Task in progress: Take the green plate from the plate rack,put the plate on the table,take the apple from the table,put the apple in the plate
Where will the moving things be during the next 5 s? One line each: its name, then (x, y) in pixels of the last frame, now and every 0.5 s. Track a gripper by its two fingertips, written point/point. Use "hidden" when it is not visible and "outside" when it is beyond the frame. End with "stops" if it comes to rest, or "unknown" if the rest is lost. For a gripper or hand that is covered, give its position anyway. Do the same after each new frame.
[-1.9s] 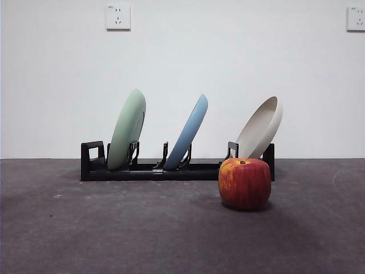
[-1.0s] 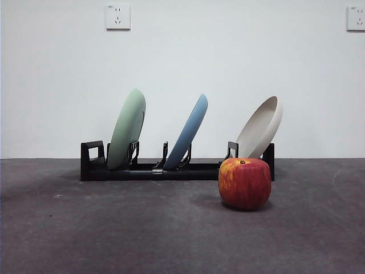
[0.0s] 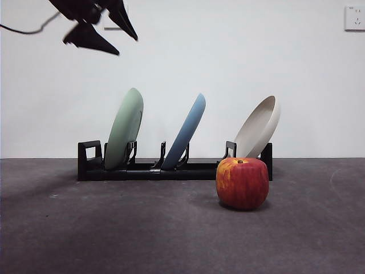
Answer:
green plate: (127, 129) (126, 128) (114, 61) (90, 13) (87, 55) (123, 174) (128, 199) stops
red apple: (245, 184) (245, 184) (245, 184) (245, 184) (245, 184) (245, 184) (245, 184) (245, 184) (245, 184) (246, 184) (202, 126)
left gripper: (119, 54)/(137, 41) (128, 96)/(146, 91) outside outside outside (155, 173)/(161, 183) (157, 188)/(176, 204) outside outside outside outside
right gripper: outside outside outside outside outside outside outside (248, 45)/(298, 62) (230, 124)/(281, 128) (222, 182)/(269, 174) (181, 123)/(223, 121)

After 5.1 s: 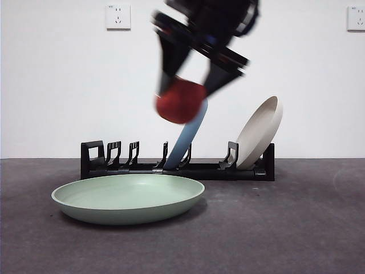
red apple: (181, 100) (136, 179) (130, 180) (123, 181) stops
left gripper: outside outside outside outside outside outside (41, 37)/(46, 31) (33, 68)/(37, 62) outside outside outside
right gripper: (160, 95)/(202, 97) (113, 179)/(157, 172) (106, 181)/(153, 175) (111, 149)/(163, 153) (141, 60)/(190, 76) outside (267, 77)/(271, 79) (272, 104)/(275, 108) (273, 111)/(276, 115) stops

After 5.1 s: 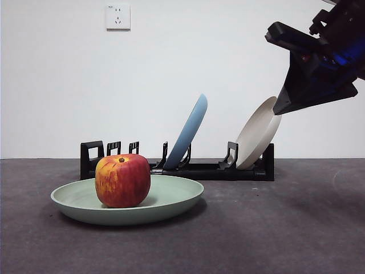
right gripper: (273, 111)/(276, 115) (284, 102)/(287, 106) outside outside outside outside outside outside outside outside outside

